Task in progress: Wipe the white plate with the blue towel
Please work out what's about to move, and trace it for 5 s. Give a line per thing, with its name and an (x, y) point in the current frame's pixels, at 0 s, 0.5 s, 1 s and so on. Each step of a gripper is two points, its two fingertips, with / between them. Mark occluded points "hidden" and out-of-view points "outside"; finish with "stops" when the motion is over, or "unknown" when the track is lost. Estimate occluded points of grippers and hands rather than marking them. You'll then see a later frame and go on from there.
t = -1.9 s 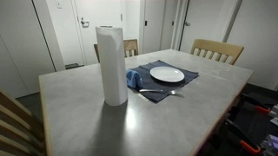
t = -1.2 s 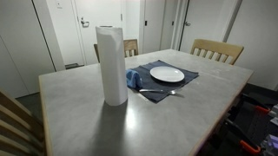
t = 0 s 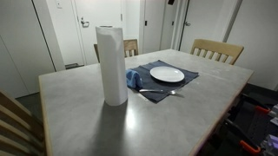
gripper: (170, 3)/outside (162, 19)/(148, 10) (159, 33)/(146, 26) (159, 35)/(146, 29) (158, 41)/(146, 36) (153, 51)/(141, 49) (145, 61)/(134, 61) (139, 69)/(128, 70) (136, 73)/(125, 74) (139, 74)/(128, 75) (142, 74)/(131, 75)

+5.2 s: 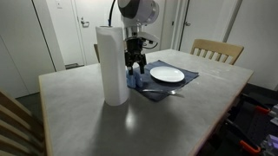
blue towel: (133, 78) (133, 78) (133, 78) (133, 76) (131, 68) (136, 61) (144, 55) (157, 61) (165, 70) (165, 72) (163, 72)
gripper: (142, 74)/(132, 76) (143, 77)/(133, 78) (141, 80)/(137, 80) (138, 78)/(137, 78) (135, 69)/(134, 69) (138, 56)/(136, 56) (148, 53)/(147, 53) (161, 60)/(160, 59) (172, 68)/(170, 68) (171, 71)/(169, 71) (168, 71)/(167, 70)

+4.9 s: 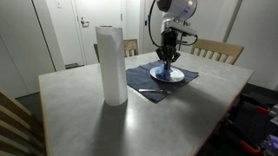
blue towel: (163, 72) (163, 72) (164, 72) (165, 71) (165, 71) (164, 71) (162, 71) (168, 75) (173, 74) (171, 71) (165, 72)
gripper: (168, 71)/(167, 70) (168, 71)/(167, 70) (173, 76)/(171, 76) (174, 77)/(172, 77) (171, 73)/(169, 73) (167, 73)/(166, 73) (165, 77)/(163, 76) (175, 79)/(173, 79) (181, 78)/(179, 78) (176, 75)/(174, 75) (168, 76)/(167, 76)

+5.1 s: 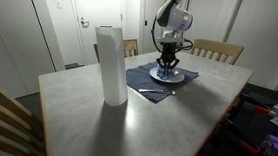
blue towel: (165, 72) (161, 72) (162, 73) (165, 73) (166, 71) (164, 70) (160, 71) (165, 74) (172, 75) (168, 75) (163, 74)
gripper: (168, 76)/(166, 76) (164, 78)/(162, 78) (164, 79)/(163, 78) (175, 78)/(173, 78) (173, 74)/(172, 74) (166, 73)/(164, 73) (161, 77)/(160, 76) (175, 81)/(174, 82) (181, 80)/(180, 81) (177, 78)/(175, 78) (168, 78)/(167, 78)

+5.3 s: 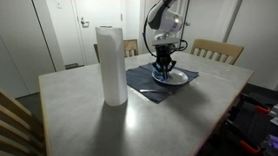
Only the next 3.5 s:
blue towel: (161, 74) (155, 72) (149, 72) (142, 75) (136, 77) (134, 77) stops
white plate: (170, 76) (166, 76) (164, 76) stops
gripper: (167, 80)/(165, 80) (156, 77)/(154, 76) (150, 72)/(148, 71) (140, 63)/(138, 63) (138, 75)/(136, 75) (140, 83)/(139, 83) (136, 79)/(135, 78) (140, 73)/(132, 71)

